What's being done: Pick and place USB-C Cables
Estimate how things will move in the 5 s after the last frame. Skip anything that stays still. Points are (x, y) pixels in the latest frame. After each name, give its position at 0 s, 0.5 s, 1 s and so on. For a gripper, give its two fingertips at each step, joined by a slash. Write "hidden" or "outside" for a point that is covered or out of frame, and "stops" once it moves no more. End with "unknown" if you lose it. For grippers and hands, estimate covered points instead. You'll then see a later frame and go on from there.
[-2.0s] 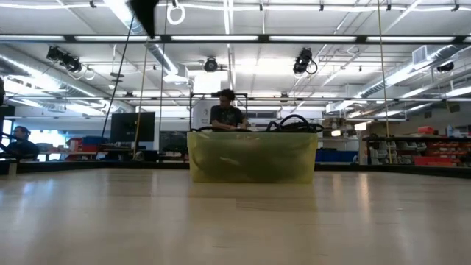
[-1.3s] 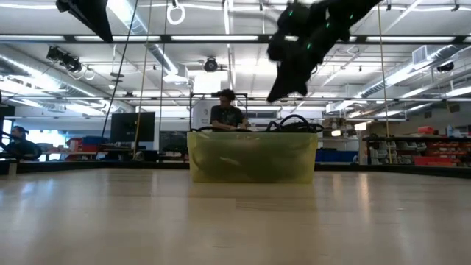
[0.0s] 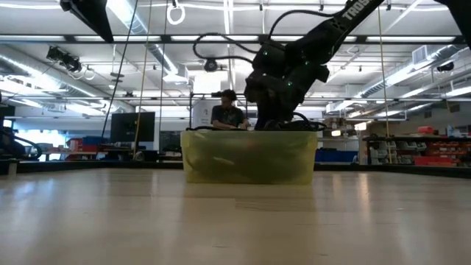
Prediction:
translucent yellow bin of cables: (249, 157) (249, 157) (249, 157) (249, 157) (249, 157) (248, 157) (244, 157) (242, 157) stops
robot's left gripper: (111, 43)/(112, 43) (119, 62)/(119, 62) (124, 78)/(124, 78) (127, 63)/(128, 62) stops
robot's right gripper: (250, 144)/(250, 144) (259, 48)/(259, 48) (254, 59)/(254, 59) (220, 126)/(220, 126) (221, 133)/(221, 133) (220, 133)/(220, 133) (213, 123)/(213, 123) (223, 137)/(223, 137) (227, 161)/(227, 161) (224, 159)/(224, 159) (253, 105)/(253, 105)

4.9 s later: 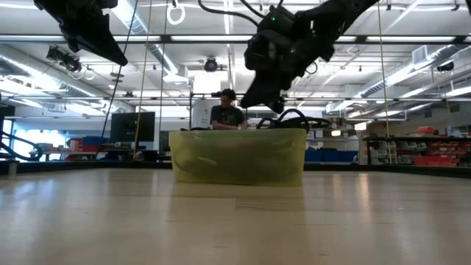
translucent yellow bin of cables: (238, 157) (238, 157) (238, 157) (242, 157) (248, 157) (255, 157) stops
robot's right gripper: (240, 104)/(240, 104) (283, 31)/(283, 31) (259, 94)/(259, 94) (269, 156)/(269, 156) (296, 172)/(296, 172) (264, 126)/(264, 126) (259, 86)/(259, 86) (279, 129)/(279, 129) (277, 138)/(277, 138) (272, 136)/(272, 136) (273, 136)/(273, 136)

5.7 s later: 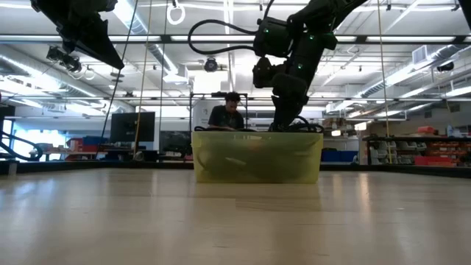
robot's left gripper: (123, 68)/(123, 67) (123, 68)/(123, 67) (123, 68)/(123, 67) (121, 70)/(121, 70) (123, 54)/(123, 54) (104, 18)/(104, 17) (79, 16)/(79, 15) (84, 19)/(83, 18) (96, 63)/(95, 62) (102, 70)/(101, 69) (104, 65)/(103, 64)
robot's right gripper: (274, 136)/(274, 136) (273, 136)/(273, 136) (269, 134)/(269, 134) (252, 104)/(252, 104) (268, 12)/(268, 12) outside outside outside outside outside outside

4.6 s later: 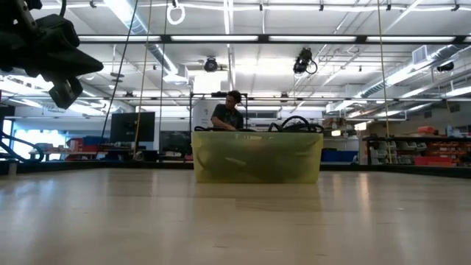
robot's left gripper: (102, 70)/(101, 69) (105, 60)/(104, 59) (108, 46)/(107, 46) (111, 30)/(111, 29) (119, 39)/(119, 38) (121, 58)/(120, 58) (119, 63)/(119, 62) (117, 61)/(117, 61) (118, 61)/(117, 60) (117, 65)/(117, 64) (118, 71)/(118, 71)
robot's right gripper: outside outside (381, 1)/(379, 4) (373, 17)/(371, 19) (360, 52)/(359, 54) (359, 77)/(358, 79) (359, 76)/(358, 78) (359, 77)/(358, 79) (358, 69)/(357, 72) (358, 87)/(357, 87) (359, 90)/(359, 90)

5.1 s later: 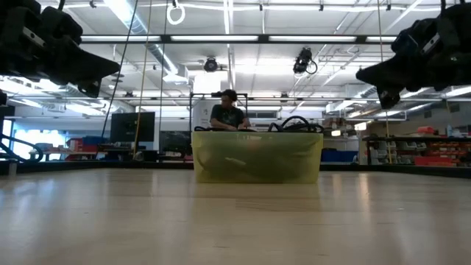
robot's right gripper: (357, 77)/(356, 79) (369, 28)/(366, 30) (386, 30)/(382, 31) (382, 24)/(378, 26) (382, 40)/(378, 41) stops

